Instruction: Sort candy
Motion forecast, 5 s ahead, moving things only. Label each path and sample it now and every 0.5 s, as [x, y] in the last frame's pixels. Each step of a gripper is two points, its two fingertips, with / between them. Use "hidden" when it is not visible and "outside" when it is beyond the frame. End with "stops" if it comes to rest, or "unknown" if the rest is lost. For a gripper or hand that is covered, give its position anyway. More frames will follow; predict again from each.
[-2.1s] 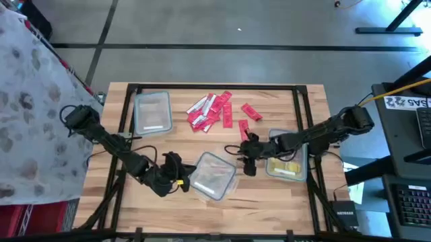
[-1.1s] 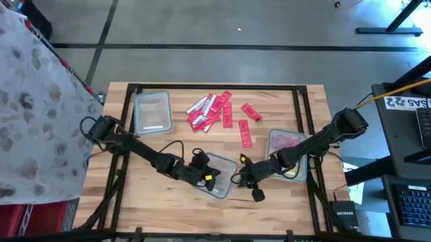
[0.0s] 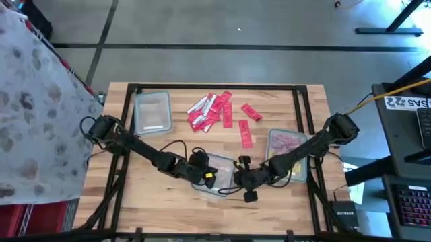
small clear lidded container: [214, 174] [217, 172] [219, 171] [219, 170] [213, 160] [212, 161] [211, 163] [212, 162] [212, 163] [213, 169] [212, 177]
left gripper: [218, 170]/[209, 184] [221, 165]/[212, 182] [223, 160]/[214, 179] [223, 162]/[213, 176] [218, 172]/[209, 187] [211, 159]/[205, 175] [212, 161]/[205, 177] [213, 164]/[205, 179] [213, 166]/[206, 181] [217, 170]/[209, 185] [221, 172]/[213, 187]
right gripper: [234, 175]/[235, 184] [235, 166]/[236, 175] [237, 157]/[238, 167] [238, 179]/[239, 187] [236, 167]/[241, 175] [229, 174]/[227, 184] [226, 175]/[224, 179] [225, 175]/[224, 179] [224, 174]/[225, 179] [229, 165]/[233, 182] [232, 168]/[239, 182]

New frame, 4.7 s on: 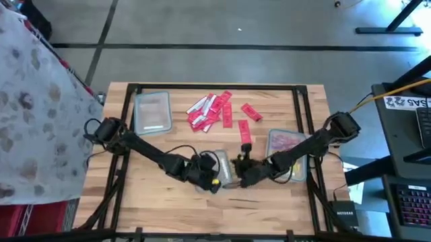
small clear lidded container: [213, 171] [211, 180] [210, 179] [203, 171] [204, 171] [204, 169] [204, 164] [204, 159] [203, 155] stops
left gripper: [218, 172]/[210, 187] [224, 173]/[214, 188] [211, 173]/[203, 188] [207, 173]/[200, 188] [207, 172]/[200, 187] [210, 171]/[203, 186] [212, 167]/[205, 183] [209, 165]/[203, 181] stops
right gripper: [230, 161]/[236, 183] [234, 173]/[241, 182] [233, 184]/[231, 194] [230, 175]/[233, 182] [222, 177]/[220, 182] [220, 171]/[220, 176] [225, 156]/[228, 167] [224, 160]/[227, 173] [223, 165]/[226, 178] [221, 172]/[223, 176] [219, 169]/[220, 174]

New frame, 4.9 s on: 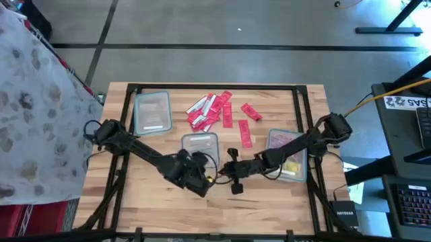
small clear lidded container: [201, 152] [199, 160] [194, 167] [188, 175] [186, 179] [190, 176] [195, 177] [200, 178] [204, 179] [209, 180] [214, 180]
left gripper: [205, 163]/[201, 179] [205, 167]/[199, 182] [198, 175]/[192, 189] [187, 184]/[182, 197] [180, 188]/[176, 201] [183, 184]/[178, 197] [189, 181]/[184, 194] [195, 177]/[190, 191] [200, 176]/[194, 190] [204, 175]/[198, 189] [208, 175]/[201, 189]
right gripper: [218, 171]/[219, 175] [225, 157]/[226, 169] [221, 152]/[221, 164] [209, 152]/[208, 159] [205, 158]/[204, 165] [210, 170]/[212, 183] [214, 173]/[217, 185] [219, 177]/[221, 188] [222, 174]/[224, 184] [225, 169]/[226, 179] [227, 166]/[228, 175]

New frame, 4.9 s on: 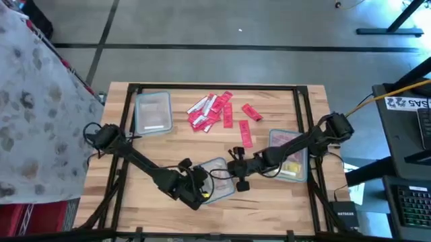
small clear lidded container: [213, 181] [217, 178] [220, 175] [236, 194] [267, 209] [281, 194] [290, 186] stops
large clear lidded container: [153, 113] [153, 113] [153, 113] [153, 113] [153, 113] [153, 113] [153, 113] [153, 113] [158, 121] [181, 153] [195, 172]
container filled with candy: [287, 155] [287, 155] [287, 155] [287, 155] [287, 155] [286, 147] [285, 143] stops
left gripper: [207, 175]/[201, 189] [209, 177]/[203, 190] [210, 179]/[205, 192] [203, 180]/[199, 193] [207, 178]/[203, 194] [209, 173]/[205, 193] [200, 157]/[197, 176] [177, 124]/[176, 137] [174, 120]/[172, 129] [193, 156]/[190, 163] [203, 177]/[199, 183]
right gripper: [227, 165]/[228, 175] [226, 169]/[226, 177] [226, 173]/[224, 179] [238, 181]/[239, 187] [263, 195]/[266, 200] [278, 189]/[280, 195] [282, 188]/[284, 193] [270, 194]/[271, 196] [264, 197]/[265, 199] [256, 191]/[257, 193] [242, 174]/[243, 179]

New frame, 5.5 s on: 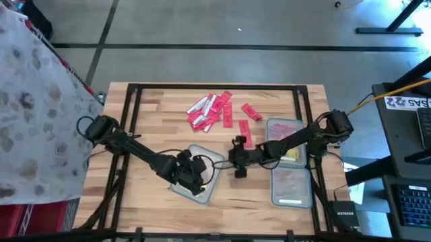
large clear lidded container: [197, 175] [200, 165] [203, 166] [204, 166] [205, 166] [205, 166] [204, 165] [203, 165] [203, 167] [204, 170] [203, 171]
left gripper: [202, 179]/[198, 185] [205, 173]/[201, 179] [210, 171]/[206, 177] [209, 171]/[205, 177] [208, 170]/[203, 177] [206, 168]/[202, 176] [205, 166]/[201, 173] [204, 163]/[199, 171] [201, 168]/[196, 175] [197, 178]/[191, 184] [200, 175]/[195, 184]
right gripper: [228, 153]/[229, 164] [231, 173]/[234, 184] [230, 161]/[232, 169] [230, 162]/[231, 171] [230, 164]/[230, 173] [230, 165]/[230, 173] [230, 164]/[230, 173] [230, 164]/[231, 173] [229, 152]/[231, 162] [227, 134]/[230, 145] [229, 159]/[235, 169]

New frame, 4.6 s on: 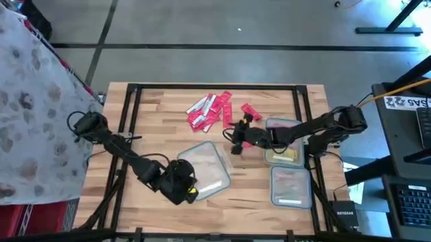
large clear lidded container: [204, 171] [203, 171] [201, 172] [199, 171] [195, 169] [193, 168] [194, 167] [195, 164] [195, 165] [195, 167] [191, 161]
left gripper: [197, 179]/[191, 186] [201, 174]/[196, 183] [201, 172]/[196, 182] [199, 171]/[194, 181] [201, 170]/[196, 181] [205, 171]/[200, 181] [207, 170]/[201, 180] [209, 166]/[204, 178] [209, 168]/[203, 179] [206, 168]/[201, 178] [200, 166]/[195, 176]
right gripper: [226, 130]/[230, 141] [229, 166]/[236, 176] [227, 175]/[233, 185] [224, 165]/[228, 175] [222, 165]/[225, 174] [221, 168]/[221, 175] [221, 170]/[221, 179] [223, 172]/[228, 180] [221, 151]/[227, 161] [225, 180]/[231, 188] [223, 178]/[228, 187]

